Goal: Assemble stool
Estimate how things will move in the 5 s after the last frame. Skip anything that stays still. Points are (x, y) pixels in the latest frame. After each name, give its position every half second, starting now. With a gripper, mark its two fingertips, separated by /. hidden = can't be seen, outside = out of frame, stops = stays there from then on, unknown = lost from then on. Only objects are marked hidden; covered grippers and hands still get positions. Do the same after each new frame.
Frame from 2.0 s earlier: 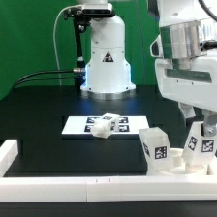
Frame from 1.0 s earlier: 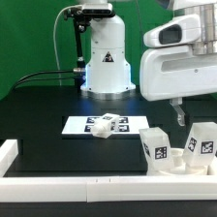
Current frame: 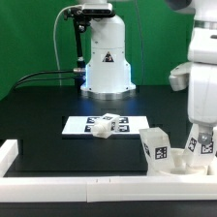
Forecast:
white tagged stool leg: (200, 147) (201, 147) (202, 149) (201, 149) (199, 150) (194, 150) (191, 149) stops
gripper: (204, 138)/(213, 124) (198, 149)/(198, 132) (193, 144)/(199, 136) (187, 140)/(207, 139) (188, 139)/(210, 141) (191, 139)/(209, 145) (200, 138)/(205, 147) (199, 133)/(212, 147) (192, 121)/outside (188, 122)/outside (186, 128)/outside

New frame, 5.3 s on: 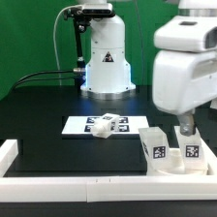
white tagged stool leg: (191, 149) (191, 149) (191, 149) (187, 149) (190, 148) (195, 149) (200, 151) (202, 152) (201, 151) stops
white tagged stool leg: (155, 149) (155, 149) (155, 149) (151, 147) (151, 146) (154, 146) (157, 147) (160, 148) (156, 149) stops
gripper: (192, 133)/(212, 121) (193, 139)/(203, 125) (191, 151)/(197, 136) (185, 147)/(195, 141) (183, 144)/(204, 143) (186, 141)/(207, 145) (197, 141)/(209, 149) (206, 141)/(204, 150) (207, 139)/(202, 153) (206, 125)/outside (197, 127)/outside

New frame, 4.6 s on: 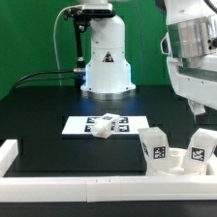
white tagged stool leg: (199, 151) (199, 151) (199, 151) (199, 151) (199, 151) (194, 152) (183, 152) (169, 153) (163, 153) stops
white tagged stool leg: (155, 149) (155, 149) (155, 149) (155, 149) (155, 149) (154, 143) (157, 137) (162, 135) (165, 133) stops
gripper: (204, 125)/outside (193, 128)/outside (190, 133)/outside (191, 137)/outside (195, 146)/outside (194, 143)/(211, 138) (172, 141)/(195, 142) (162, 141)/(183, 145) (151, 138)/(174, 143) (127, 115)/(162, 118) (110, 116)/(145, 117)

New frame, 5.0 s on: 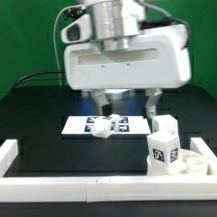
white tagged stool leg: (105, 125) (105, 125) (105, 125) (105, 125) (105, 125) (105, 125) (103, 125) (98, 126) (102, 128) (93, 131) (85, 135)
gripper: (110, 116)/(145, 117) (96, 114)/(134, 114) (92, 118)/(125, 119) (90, 118)/(120, 120) (87, 120)/(115, 122) (93, 122)/(116, 127) (99, 124)/(111, 126) (90, 127)/(105, 125) (90, 129)/(103, 124) (90, 133)/(98, 127) (82, 140)/(79, 133)

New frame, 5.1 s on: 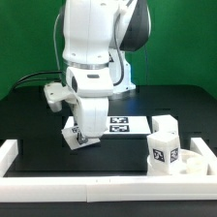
white tagged stool leg: (83, 136) (75, 136) (74, 137) stops
gripper: (81, 140)/(78, 133) (79, 140)/(69, 133) (80, 139)/(63, 128) (74, 135)/(75, 121) (69, 136)/(79, 123) (50, 131)/(80, 125) (49, 129)/(82, 129) (53, 128)/(85, 132) (55, 125)/(83, 128) (58, 130)/(84, 136) (64, 135)/(86, 140)

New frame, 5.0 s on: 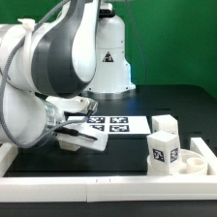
white tagged stool leg: (74, 137) (78, 122) (81, 109) (104, 93) (151, 88) (179, 98) (192, 114) (193, 127) (202, 135) (202, 129) (198, 127)
gripper: (64, 135)/(86, 140) (71, 125)/(85, 128) (74, 110)/(90, 110) (103, 81)/(124, 81) (138, 78)/(160, 78) (165, 90)/(188, 89) (181, 108)/(203, 107) (182, 124)/(204, 123) (191, 131)/(213, 130) (192, 123)/(213, 122) (185, 124)/(206, 123)

